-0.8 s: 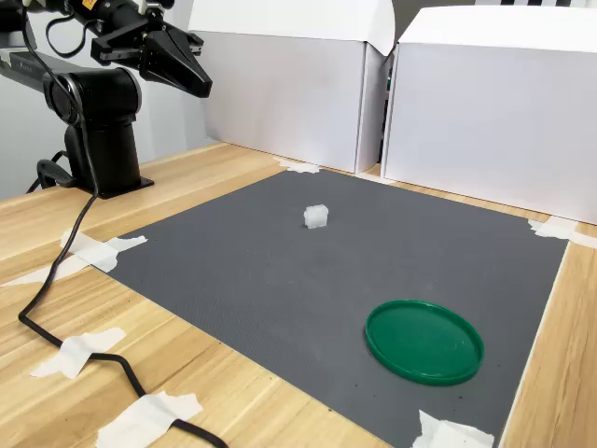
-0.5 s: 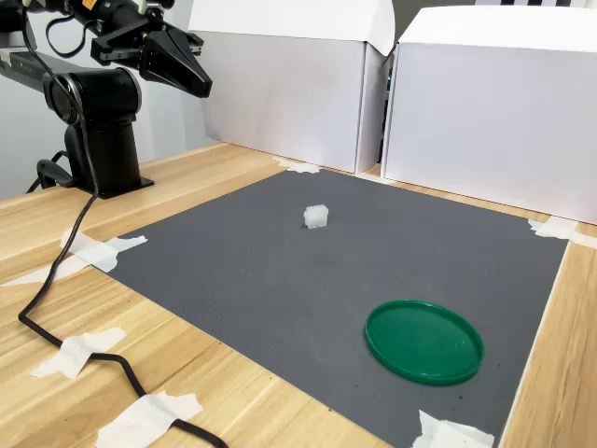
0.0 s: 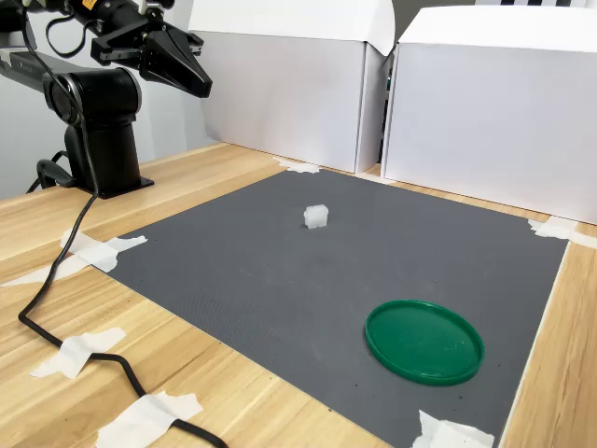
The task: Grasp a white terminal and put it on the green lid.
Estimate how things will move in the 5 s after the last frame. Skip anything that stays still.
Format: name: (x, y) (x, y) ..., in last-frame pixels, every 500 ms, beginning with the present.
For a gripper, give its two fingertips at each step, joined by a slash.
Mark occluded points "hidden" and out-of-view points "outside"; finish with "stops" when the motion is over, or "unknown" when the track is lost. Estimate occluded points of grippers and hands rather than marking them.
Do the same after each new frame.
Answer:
gripper: (207, 94)/(207, 94) (207, 97)/(207, 97) (213, 124)/(213, 124) (231, 98)/(231, 98) (237, 108)/(236, 111) (239, 135)/(249, 153) (273, 113)/(291, 130) (291, 123)/(318, 142) (310, 154)/(341, 170) (296, 181)/(327, 200) (299, 203)/(328, 227)

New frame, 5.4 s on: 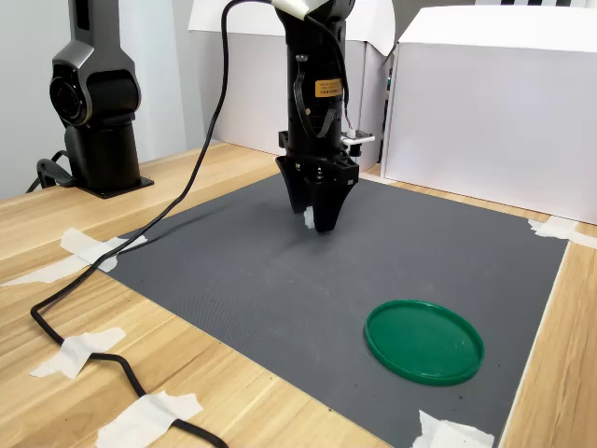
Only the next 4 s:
white terminal block: (316, 217) hidden hidden hidden hidden (410, 277) (419, 300) (418, 319) (418, 323)
gripper: (301, 210)/(327, 231) (309, 222)/(315, 228) (320, 195)/(325, 199) (367, 170)/(372, 174) (382, 227)/(386, 232) (402, 273)/(406, 281) (414, 303)/(418, 312) (402, 312)/(413, 336) (433, 222)/(458, 250)

